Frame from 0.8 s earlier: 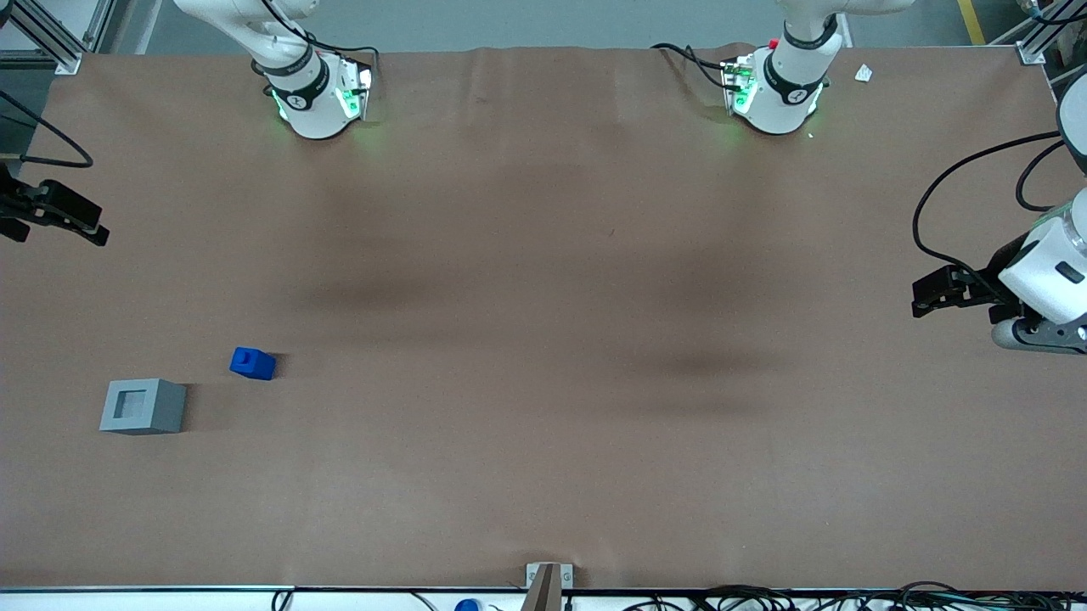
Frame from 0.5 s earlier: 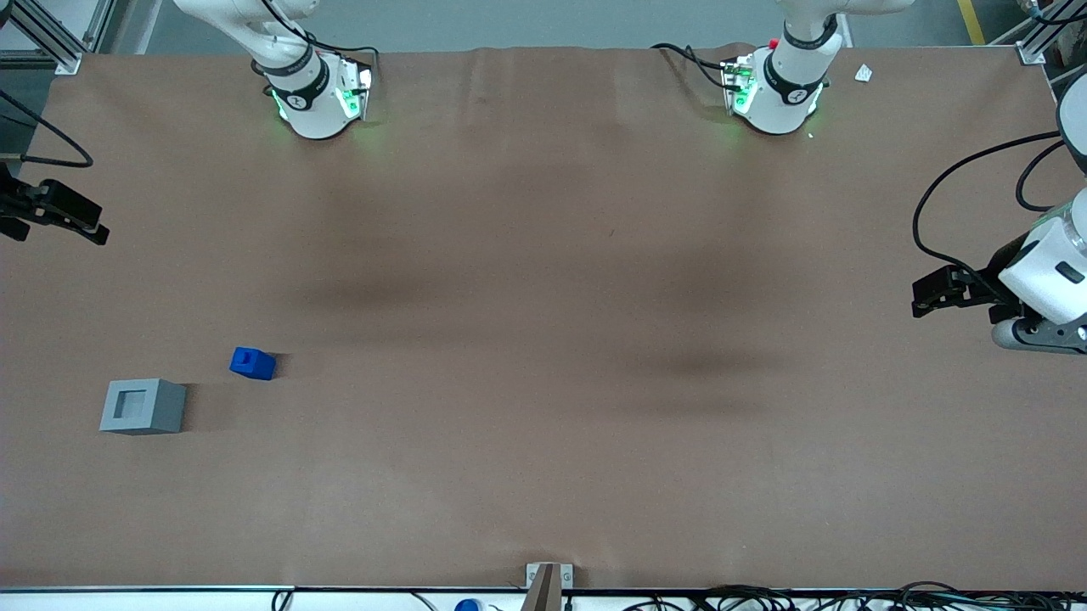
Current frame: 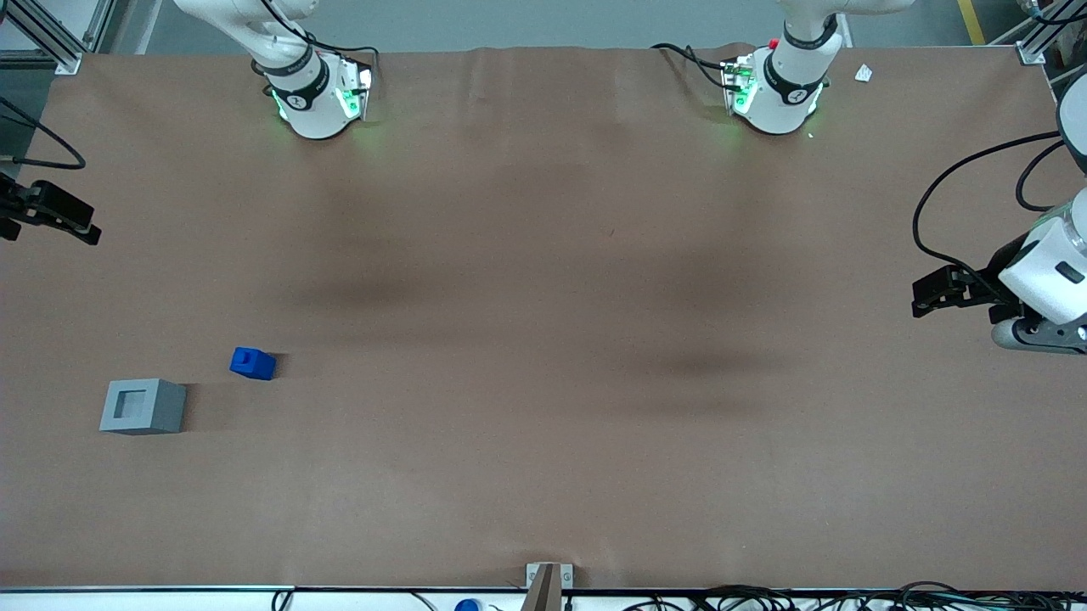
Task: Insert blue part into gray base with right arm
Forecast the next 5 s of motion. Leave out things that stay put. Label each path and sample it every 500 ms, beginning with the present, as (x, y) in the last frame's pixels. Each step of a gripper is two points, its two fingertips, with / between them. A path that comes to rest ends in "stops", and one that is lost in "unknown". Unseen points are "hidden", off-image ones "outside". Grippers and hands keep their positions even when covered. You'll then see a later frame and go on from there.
blue part: (253, 363) (253, 363) (253, 363) (253, 363) (253, 363) (253, 363) (254, 364) (246, 368) (189, 375) (125, 375) (117, 389)
gripper: (23, 235)/(96, 238) (38, 230)/(109, 224) (94, 299)/(154, 299) (165, 351)/(214, 354) (204, 355)/(246, 361) (230, 358)/(270, 363) (241, 361)/(271, 366) (242, 366)/(263, 369) (163, 375)/(189, 374) (115, 375)/(141, 374) (106, 390)/(131, 389)

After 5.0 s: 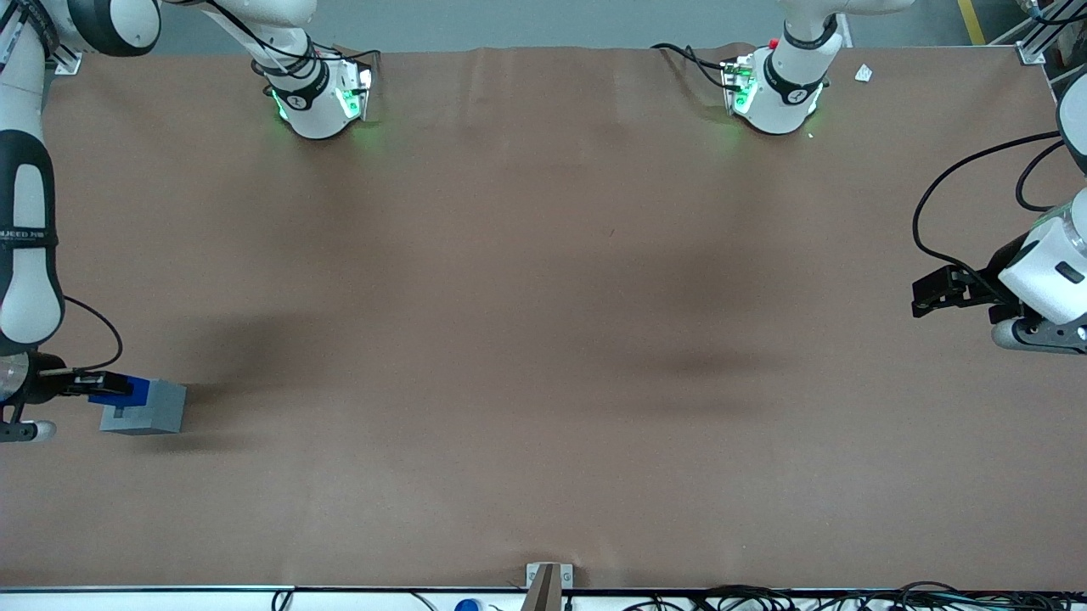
gripper: (107, 391)/(132, 390) (103, 407)/(129, 405) (100, 406)/(126, 404) (99, 403)/(124, 402) (102, 402)/(127, 401) (106, 402)/(131, 401) (91, 405)/(133, 403) (67, 399)/(116, 396) (61, 324)/(115, 321) (89, 238)/(148, 238) (108, 213)/(170, 217)

